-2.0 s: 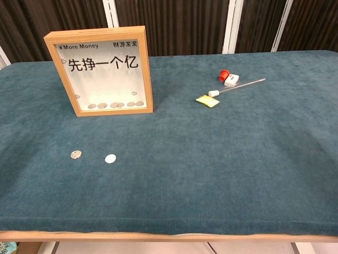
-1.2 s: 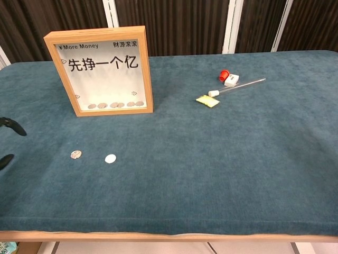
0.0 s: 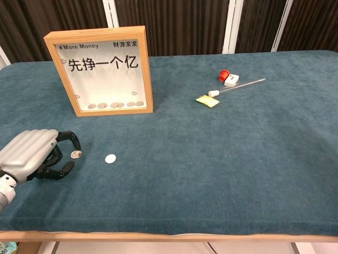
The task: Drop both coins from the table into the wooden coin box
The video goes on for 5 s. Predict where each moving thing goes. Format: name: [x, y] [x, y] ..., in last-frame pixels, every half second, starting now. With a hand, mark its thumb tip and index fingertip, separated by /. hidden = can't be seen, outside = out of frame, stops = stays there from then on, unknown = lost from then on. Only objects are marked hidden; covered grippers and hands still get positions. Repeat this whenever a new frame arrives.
silver coin: [76, 155] [76, 154] [76, 152] [74, 152] [73, 155] [73, 154] [71, 149] [58, 108] [54, 24] [78, 9] [88, 24]
five-fingered robot hand: [73, 163]/[79, 150] [75, 161]/[81, 152] [75, 159]/[81, 152] [73, 157]/[78, 153] [74, 157]/[76, 154] [73, 156]/[75, 153] [72, 151]/[73, 148] [57, 111]/[59, 108] [54, 25]/[55, 19] [78, 11]/[80, 6] [87, 28]/[90, 21]

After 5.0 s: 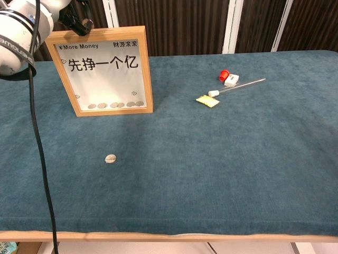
silver coin: [88, 24] [89, 29] [104, 80] [110, 105] stops
five-fingered robot hand: [87, 28]/[90, 21] [89, 30]/[91, 24] [92, 27]/[93, 10] [89, 61]/[98, 36] [99, 135]/[110, 115] [114, 162]/[124, 149] [114, 164]/[122, 153] [109, 164]/[117, 154] [107, 165]/[115, 156] stops

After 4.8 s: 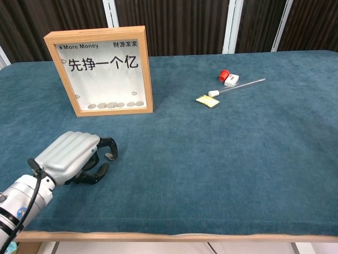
silver coin: [110, 157] [106, 158] [102, 158] [100, 155] [89, 132] [43, 41] [53, 15] [77, 13] [87, 20] [91, 25] [99, 75]
five-fingered robot hand: [108, 164]/[115, 157] [105, 162]/[110, 158] [102, 160]/[105, 156] [100, 157]/[102, 153] [89, 134]/[92, 131] [41, 42]/[43, 37] [52, 16]/[54, 10] [77, 13]/[78, 8] [86, 21]/[88, 15] [91, 26]/[92, 21] [92, 27]/[97, 17]

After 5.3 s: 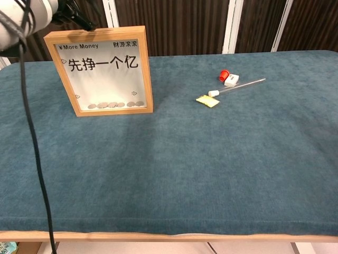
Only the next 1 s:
five-fingered robot hand: [93, 27]/[100, 14] [18, 79]/[35, 37] outside

